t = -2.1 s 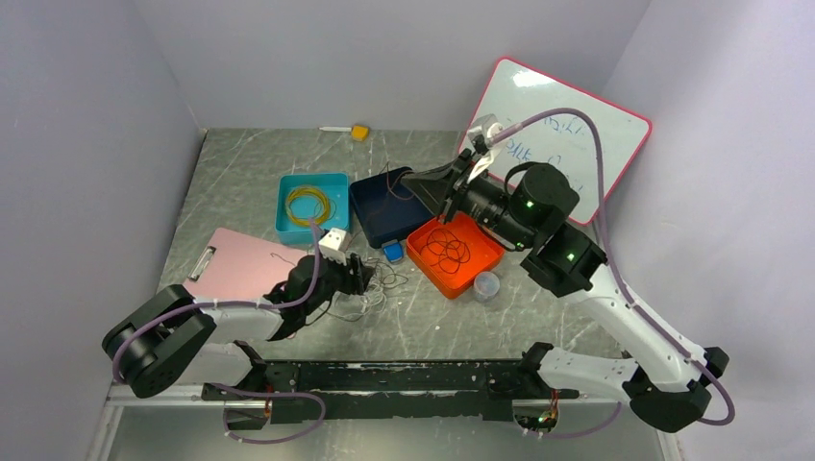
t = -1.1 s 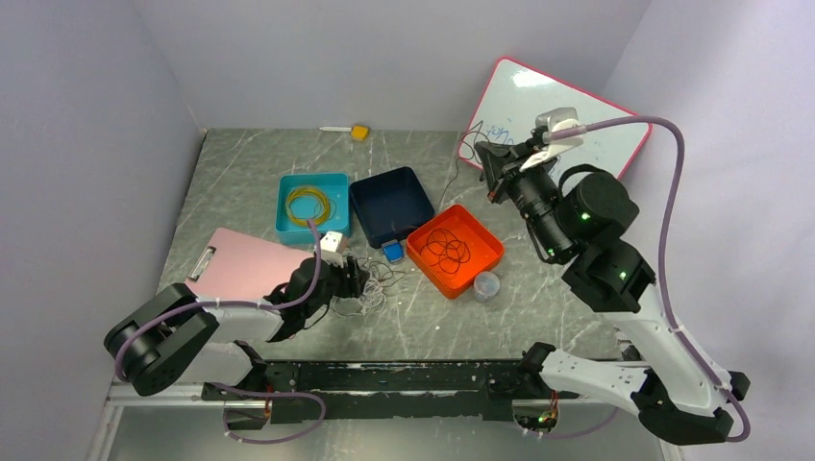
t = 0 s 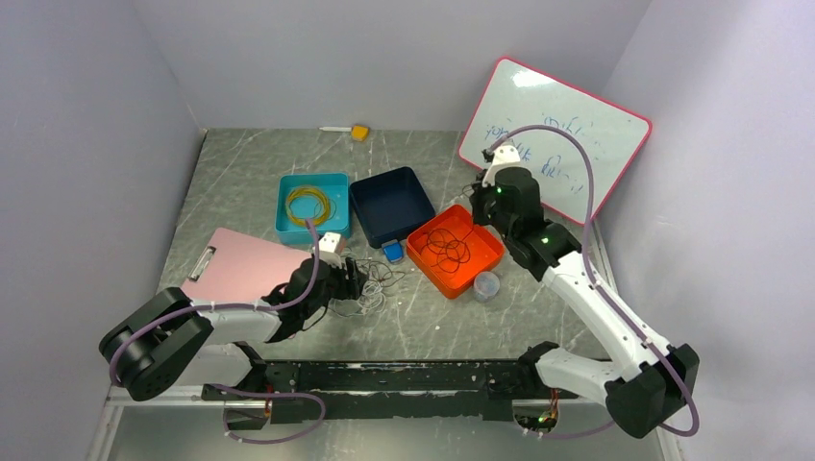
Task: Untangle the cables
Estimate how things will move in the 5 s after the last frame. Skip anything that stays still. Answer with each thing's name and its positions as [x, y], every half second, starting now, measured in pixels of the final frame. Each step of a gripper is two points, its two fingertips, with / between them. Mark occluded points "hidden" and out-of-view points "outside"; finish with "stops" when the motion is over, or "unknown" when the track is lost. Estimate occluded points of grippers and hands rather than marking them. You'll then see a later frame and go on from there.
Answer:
brown cable: [456, 223] [453, 235] [451, 247] stops
brown cable: [378, 276] [378, 276] [378, 276] [378, 276] [378, 276] [378, 276] [377, 275] [377, 274] [379, 259] [383, 235] [394, 205]
robot's right gripper: [472, 198]/[472, 198] [452, 238]/[452, 238] [446, 247]/[456, 246] [451, 229]/[470, 227] [429, 232]/[445, 227] [395, 275]/[408, 265] [393, 288]/[408, 272] [390, 283]/[397, 275] [389, 262]/[389, 262] [394, 227]/[394, 227] [406, 196]/[406, 196]

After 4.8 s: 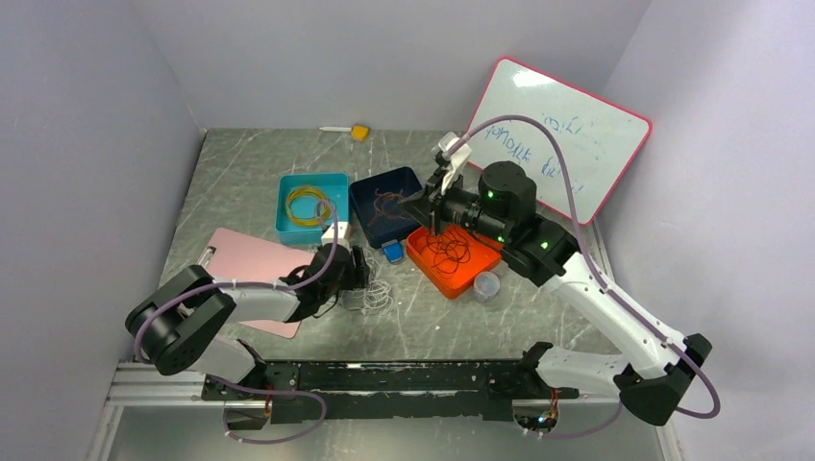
brown cable: [388, 209] [401, 201] [392, 205] [388, 207] [385, 206] [386, 205] [392, 199] [405, 196] [418, 191] [440, 185] [453, 181]
robot's left gripper: [350, 269]/[370, 270] [329, 261]/[359, 265] [337, 228]/[369, 246] [344, 198]/[376, 215] [357, 196]/[374, 205] [361, 204]/[377, 213] [357, 213]/[358, 213] [341, 218]/[342, 218] [341, 226]/[360, 234] [352, 228]/[376, 245] [345, 236]/[371, 250]
robot's right gripper: [399, 203]/[399, 203] [412, 190]/[412, 190] [396, 194]/[396, 194] [386, 202]/[386, 202] [387, 202]/[387, 202] [387, 202]/[387, 202] [403, 191]/[403, 191] [453, 177]/[453, 177] [464, 163]/[464, 163] [462, 152]/[462, 152] [471, 152]/[471, 152]

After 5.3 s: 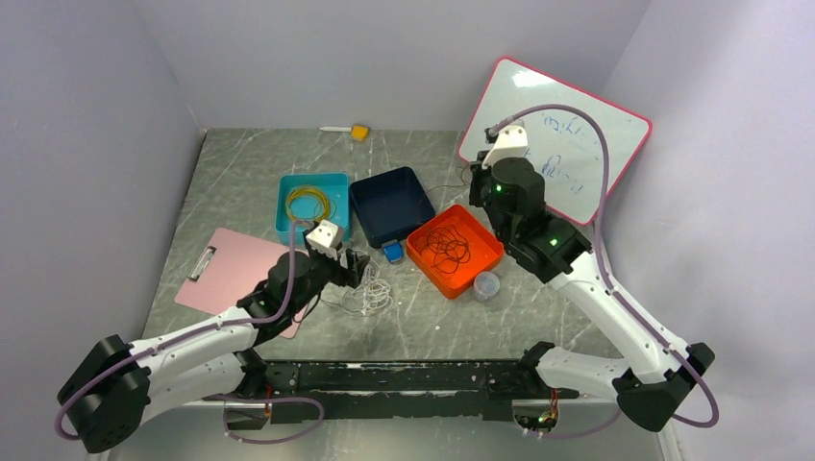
brown cable: [451, 188] [452, 217] [455, 236] [454, 243] [452, 248] stops
robot's left gripper: [343, 243]/[368, 256] [341, 243]/[368, 253] [339, 247]/[366, 254] [341, 251]/[368, 256] [339, 254]/[367, 258] [339, 257]/[367, 261] [341, 259]/[369, 263] [342, 263]/[370, 265] [344, 261]/[373, 262] [349, 264]/[378, 266] [364, 276]/[383, 279]
robot's right gripper: [476, 168]/[476, 168] [475, 185]/[475, 185] [489, 221]/[489, 221] [486, 239]/[486, 239] [462, 243]/[470, 243] [459, 230]/[481, 229] [448, 225]/[470, 222] [440, 229]/[461, 228] [434, 227]/[455, 224] [414, 236]/[434, 229] [410, 241]/[430, 232]

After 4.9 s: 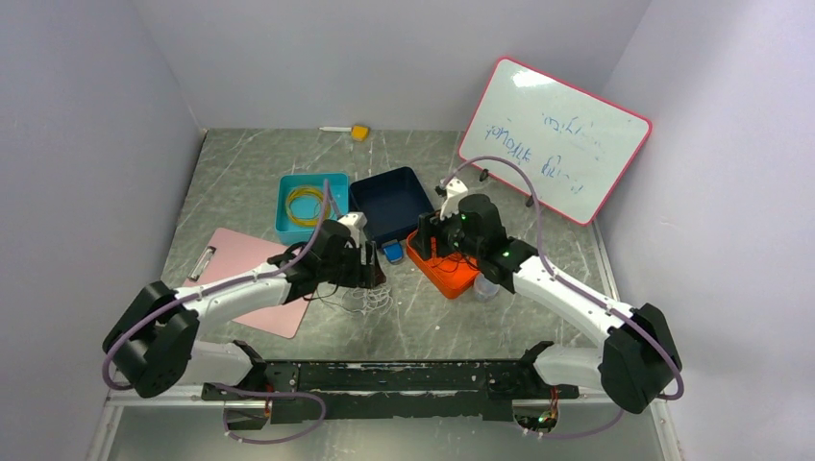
short white cable: [376, 294] [376, 294] [373, 290] [373, 292] [374, 296] [374, 296] [367, 284] [364, 274] [369, 269] [371, 269] [374, 265]
robot's left gripper: [362, 275]/[384, 278] [375, 272]/[377, 273] [376, 259]/[376, 259] [367, 260]/[376, 263] [366, 280]/[383, 285] [376, 284]/[376, 284] [375, 265]/[375, 265] stops
robot's right gripper: [410, 242]/[430, 233] [415, 239]/[436, 230] [419, 239]/[440, 230] [419, 241]/[439, 232] [410, 257]/[428, 246] [410, 260]/[429, 249] [408, 260]/[427, 248] [399, 266]/[415, 250] [391, 277]/[403, 257] [382, 265]/[389, 253] [387, 247]/[387, 247]

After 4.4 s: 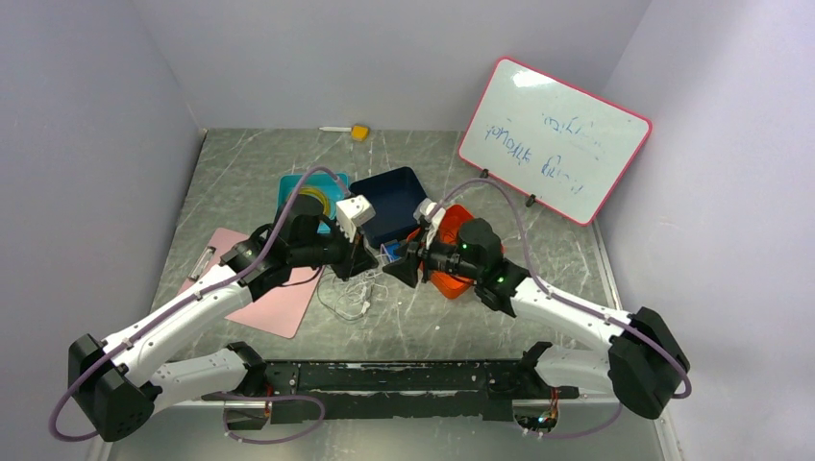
short white cable: [371, 270] [374, 266] [377, 261] [378, 260] [380, 258] [387, 245] [399, 220] [413, 196] [406, 188] [389, 199] [383, 211]
tangled white cable bundle: [349, 290] [351, 291] [353, 292] [354, 291] [356, 290] [361, 288] [367, 288] [368, 288] [364, 289] [359, 290] [355, 290]
robot's left gripper: [377, 262]/[377, 262] [377, 263]/[377, 263] [369, 254]/[378, 261] [373, 239]/[382, 246] [379, 239]/[387, 245] [376, 270]/[381, 272] [373, 278]/[377, 279] [371, 284]/[378, 286] [366, 291]/[367, 292] [344, 278]/[361, 280] [323, 263]/[347, 261]
robot's right gripper: [383, 268]/[392, 252] [385, 251]/[385, 251] [392, 238]/[392, 238] [391, 240]/[391, 240] [390, 235]/[390, 235] [402, 221]/[402, 221] [414, 200]/[414, 200] [438, 161]/[438, 161] [417, 164]/[417, 164] [399, 175]/[399, 175] [390, 202]/[400, 198]

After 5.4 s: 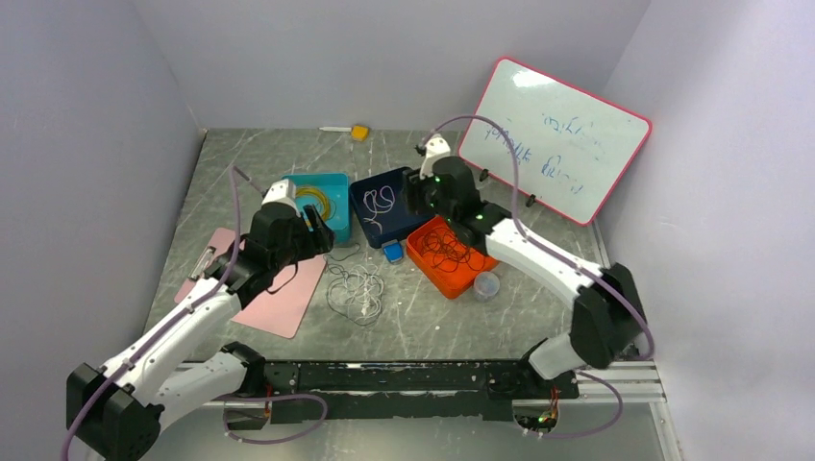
robot's left gripper: [310, 240]/[333, 234] [325, 262]/[346, 260] [312, 257]/[335, 253] [301, 244]/[324, 238] [292, 242]/[315, 234] [279, 225]/[300, 216] [300, 238]/[318, 232] [312, 263]/[333, 251] [323, 285]/[348, 262] [327, 276]/[345, 257] [335, 266]/[335, 265]
robot's right gripper: [402, 194]/[419, 188] [397, 248]/[413, 239] [404, 246]/[422, 243] [412, 232]/[432, 232] [432, 209]/[455, 210] [455, 199]/[476, 201] [391, 232]/[410, 228] [377, 250]/[397, 246] [387, 255]/[407, 250] [390, 251]/[411, 245] [393, 249]/[415, 243]

